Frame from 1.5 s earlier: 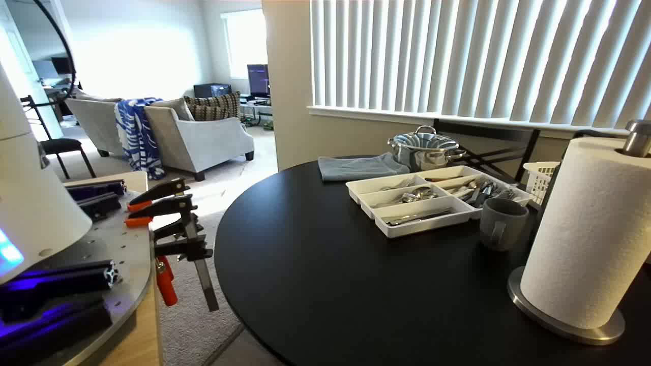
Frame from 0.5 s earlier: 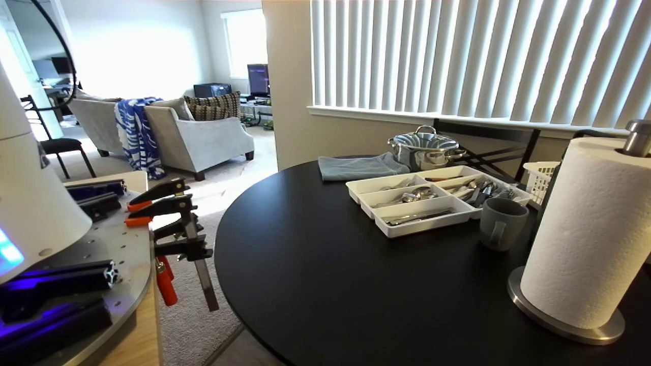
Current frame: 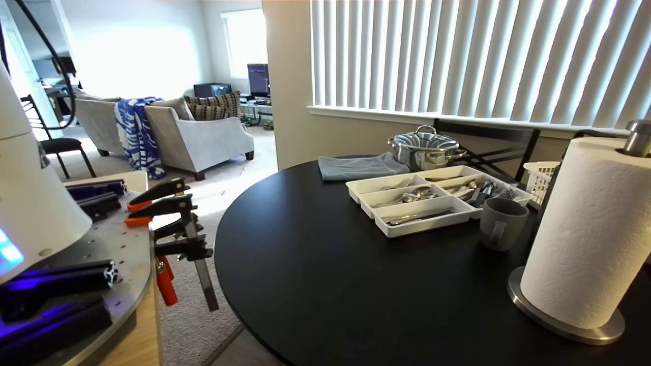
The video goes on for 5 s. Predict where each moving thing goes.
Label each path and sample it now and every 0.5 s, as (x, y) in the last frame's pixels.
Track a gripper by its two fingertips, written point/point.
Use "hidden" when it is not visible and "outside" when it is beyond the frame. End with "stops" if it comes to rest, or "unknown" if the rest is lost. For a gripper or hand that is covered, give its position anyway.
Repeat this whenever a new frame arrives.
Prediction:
gripper: outside (362, 54)/(341, 58) (392, 77)/(373, 83) (393, 76)/(374, 82) (399, 102)/(380, 101) (401, 138)/(382, 130) (388, 158)/(371, 148) (388, 174)/(371, 164) (395, 165)/(377, 154) (395, 163)/(378, 153) (397, 170)/(380, 159)

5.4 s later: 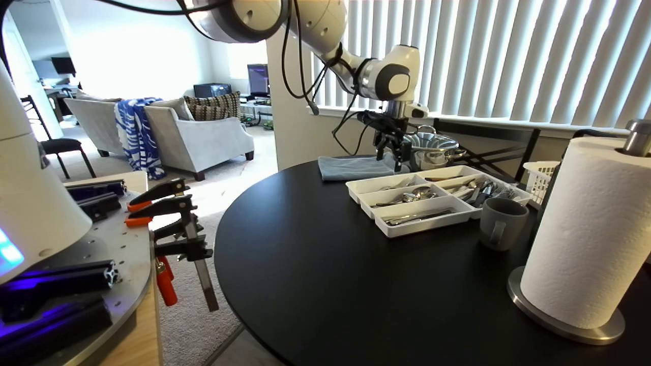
gripper: (397, 171)/(381, 161) (396, 180)/(385, 173) (394, 183)/(378, 171) (384, 190)/(371, 179) (389, 191)/(375, 180) (385, 194)/(378, 188) (381, 194)/(379, 192) (381, 196)/(377, 193) (384, 196)/(372, 188) (381, 197)/(372, 191) (380, 195)/(379, 195)

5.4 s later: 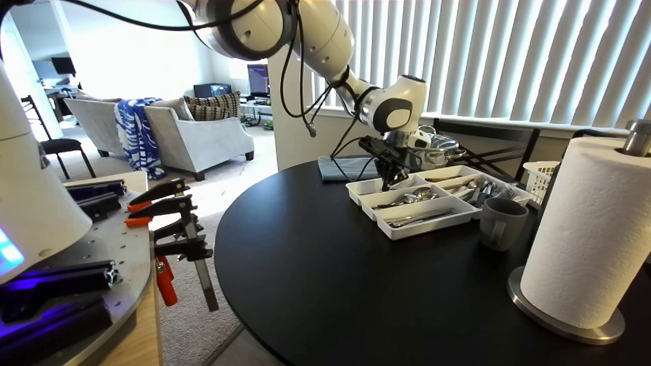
silver fork: (395, 188) (395, 188) (395, 188) (395, 188) (395, 188) (395, 188) (394, 189) (402, 182) (415, 168) (412, 162) (410, 156)
gripper: (386, 191)/(386, 191) (388, 189)/(388, 189) (388, 189)/(388, 188) (388, 188)/(388, 188) (391, 190)/(387, 188) (384, 198)/(373, 189) (382, 196)/(379, 193) (387, 191)/(387, 191) (405, 176)/(404, 175) (407, 173)/(406, 172) (399, 161)/(398, 160)

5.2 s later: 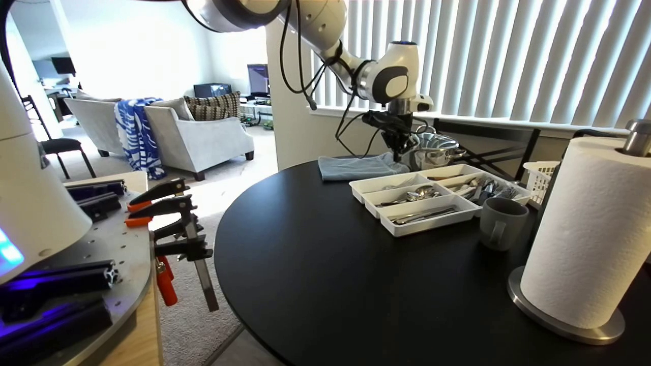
silver fork: (409, 154) (406, 150) (400, 146) (387, 146) (362, 152) (338, 163) (320, 189) (315, 191) (317, 190) (317, 202) (313, 209)
gripper: (398, 161)/(397, 161) (398, 161)/(397, 161) (389, 153)/(388, 153) (381, 151)/(380, 150) (348, 152)/(348, 152) (324, 167)/(324, 167) (290, 202)/(289, 201) (300, 197)/(300, 197) (303, 193)/(303, 193) (306, 209)/(306, 208) (298, 214)/(297, 213)

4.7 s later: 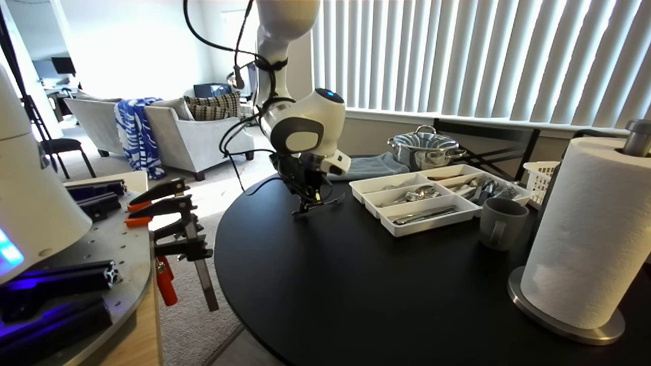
gripper: (304, 211)/(303, 211) (294, 217)/(293, 215) (297, 219)/(290, 208) (315, 196)/(299, 179) (357, 172)/(340, 160) (372, 173)/(354, 164) (385, 181)/(368, 171) (395, 191)/(382, 177) (402, 194)/(393, 183) (406, 202)/(399, 193) (401, 206)/(393, 195)

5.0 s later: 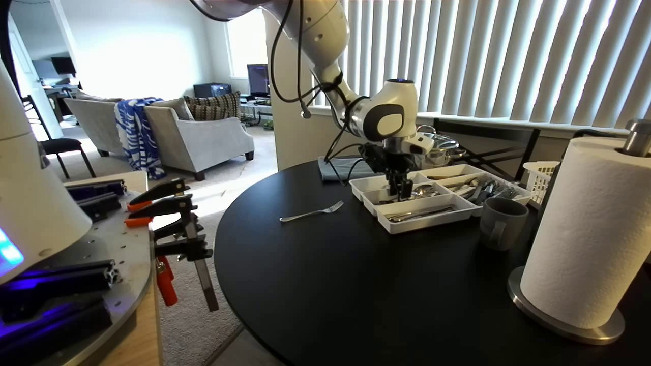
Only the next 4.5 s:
gripper: (401, 206)/(393, 195) (398, 202)/(396, 199) (414, 191)/(412, 189) (408, 175)/(406, 173) (396, 161)/(394, 159) (394, 165)/(389, 160) (392, 190)/(384, 177) (396, 201)/(389, 187) (396, 199)/(393, 193) (385, 199)/(385, 199)

